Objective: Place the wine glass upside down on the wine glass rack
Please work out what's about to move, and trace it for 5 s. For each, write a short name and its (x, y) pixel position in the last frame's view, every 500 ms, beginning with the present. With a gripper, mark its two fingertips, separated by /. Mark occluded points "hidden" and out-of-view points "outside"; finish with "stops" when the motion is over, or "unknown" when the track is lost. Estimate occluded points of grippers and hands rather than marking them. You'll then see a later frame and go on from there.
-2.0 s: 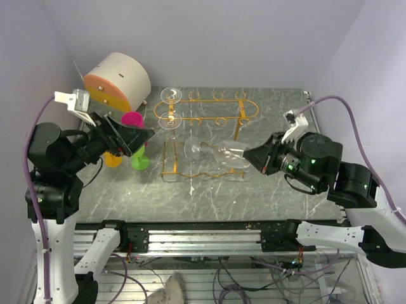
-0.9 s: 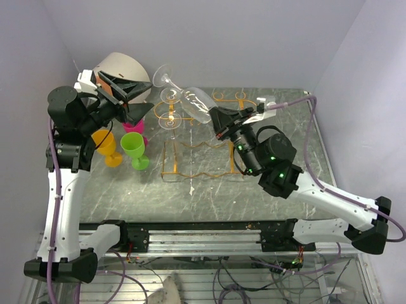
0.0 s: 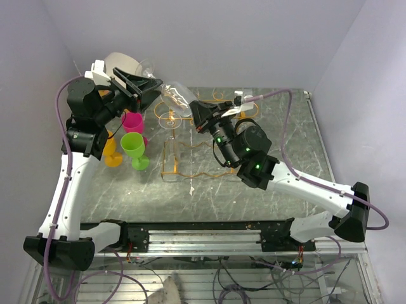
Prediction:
clear wine glass: (171, 93) (168, 94) (161, 100) (154, 105) (156, 107) (156, 105) (156, 104) (152, 112) (149, 126) (143, 118) (137, 101)
robot's left gripper: (159, 92)/(161, 81) (160, 83)/(160, 77) (160, 82)/(160, 76) (159, 83)/(160, 75) (155, 85)/(157, 77) (156, 82)/(156, 82) (157, 80)/(157, 80) (158, 82)/(158, 82) (157, 98)/(157, 98) (157, 113)/(157, 113) (148, 92)/(148, 92)
robot's right gripper: (191, 99)/(192, 99) (187, 102)/(188, 102) (180, 105)/(182, 105) (170, 116)/(172, 116) (173, 118)/(175, 118) (174, 117)/(176, 117) (171, 119)/(175, 119) (152, 133)/(171, 123) (163, 146)/(185, 126) (186, 123)/(211, 109) (199, 96)/(222, 93)

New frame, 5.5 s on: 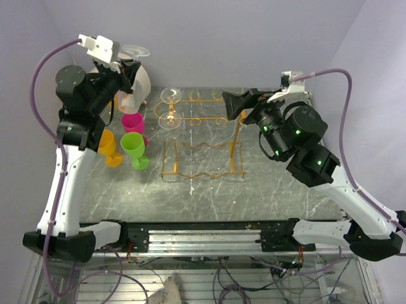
clear wine glass: (130, 85) (126, 82) (121, 79) (113, 118) (148, 157) (171, 161) (190, 159) (191, 152) (186, 148) stops
robot's left gripper: (137, 61)/(137, 61) (148, 58)/(148, 58) (130, 57)/(130, 57) (127, 105)/(127, 105) (148, 129)/(148, 129) (189, 143)/(189, 143) (200, 138)/(200, 138) (198, 130)/(198, 130) (192, 124)/(192, 124) (190, 127)/(190, 127) (194, 127)/(194, 127)
robot's right gripper: (225, 91)/(248, 89) (226, 97)/(250, 95) (235, 99)/(260, 97) (232, 103)/(255, 101) (234, 105)/(256, 104) (231, 106)/(254, 105) (239, 104)/(262, 103) (237, 104)/(262, 101) (232, 106)/(257, 102) (230, 90)/(253, 91) (224, 94)/(244, 96)

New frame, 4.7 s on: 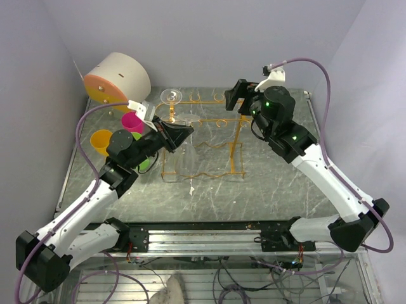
robot's left gripper: (191, 127)/(191, 127) (195, 126)/(195, 126) (196, 125)/(196, 125) (195, 118)/(195, 118) (196, 120)/(196, 120) (199, 131)/(199, 131) (196, 129)/(196, 129) (197, 126)/(197, 126) (196, 124)/(196, 124) (193, 126)/(193, 126) (192, 125)/(194, 127)
robot's right gripper: (227, 91)/(249, 93) (223, 97)/(243, 99) (221, 95)/(240, 97) (221, 95)/(239, 97) (223, 94)/(241, 96) (223, 94)/(241, 96) (223, 94)/(241, 96) (222, 95)/(239, 95) (220, 95)/(237, 95) (218, 98)/(234, 97) (218, 100)/(234, 98)

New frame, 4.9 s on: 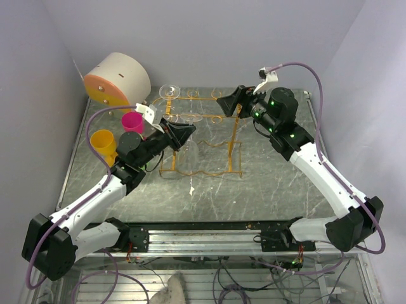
clear wine glass: (188, 148) (197, 139) (188, 133) (192, 134) stops
robot's left gripper: (192, 125)/(194, 126) (191, 125)/(194, 127) (188, 123)/(193, 126) (183, 137)/(189, 140) (178, 142)/(185, 147) (170, 154)/(179, 160) (149, 148)/(161, 159) (115, 133)/(133, 143) (86, 122)/(102, 124) (89, 135)/(101, 136) (93, 138)/(97, 138)
robot's right gripper: (218, 100)/(234, 98) (218, 100)/(234, 98) (217, 100)/(233, 98) (218, 100)/(234, 98) (218, 100)/(235, 98) (217, 100)/(234, 98) (219, 90)/(237, 87) (229, 87)/(248, 84) (250, 114)/(272, 110) (241, 121)/(262, 116) (240, 124)/(260, 118)

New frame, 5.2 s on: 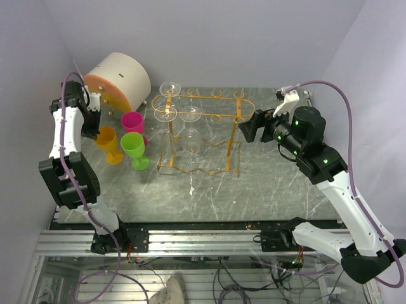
orange plastic goblet: (108, 144) (97, 118) (97, 80) (110, 59) (114, 64) (116, 70) (115, 70) (115, 72) (117, 77) (120, 81) (120, 81)
robot's left gripper: (96, 139)/(96, 139) (74, 109)/(74, 109) (76, 78)/(76, 78) (86, 68)/(86, 68) (91, 74)/(91, 74) (94, 79)/(94, 79) (95, 82)/(95, 82) (90, 82)/(90, 82) (94, 87)/(94, 87) (96, 89)/(96, 89) (97, 90)/(97, 90)
robot's right gripper: (240, 124)/(260, 118) (240, 114)/(259, 107) (205, 92)/(208, 94) (166, 57)/(162, 64) (138, 58)/(138, 66) (133, 55)/(129, 61) (134, 57)/(130, 63) (127, 55)/(121, 60) (117, 55)/(113, 61) (123, 60)/(120, 65) (129, 60)/(128, 61)

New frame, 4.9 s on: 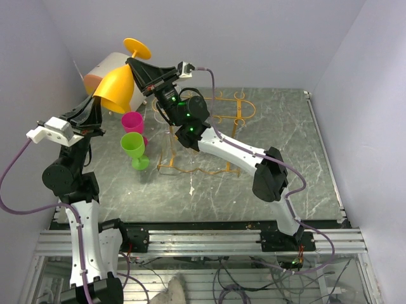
orange plastic goblet: (120, 81) (123, 79) (140, 71) (165, 66) (241, 95) (287, 106) (287, 102) (264, 100) (254, 94) (241, 95) (239, 100)
robot's left gripper: (97, 90)/(97, 90) (98, 91)/(98, 91) (101, 94)/(118, 102) (77, 91)/(102, 100) (84, 97)/(106, 102) (97, 100)/(114, 105) (102, 105)/(119, 111) (101, 108)/(117, 112) (100, 110)/(116, 112) (95, 110)/(115, 111) (95, 110)/(115, 111)
robot's right gripper: (128, 60)/(128, 61) (130, 59)/(129, 60) (142, 43)/(142, 44) (170, 39)/(171, 39) (254, 78)/(256, 78) (309, 83)/(312, 84) (290, 83)/(292, 83) (262, 89)/(264, 87) (254, 83)/(255, 81) (239, 85)/(240, 84) (237, 94)/(238, 92)

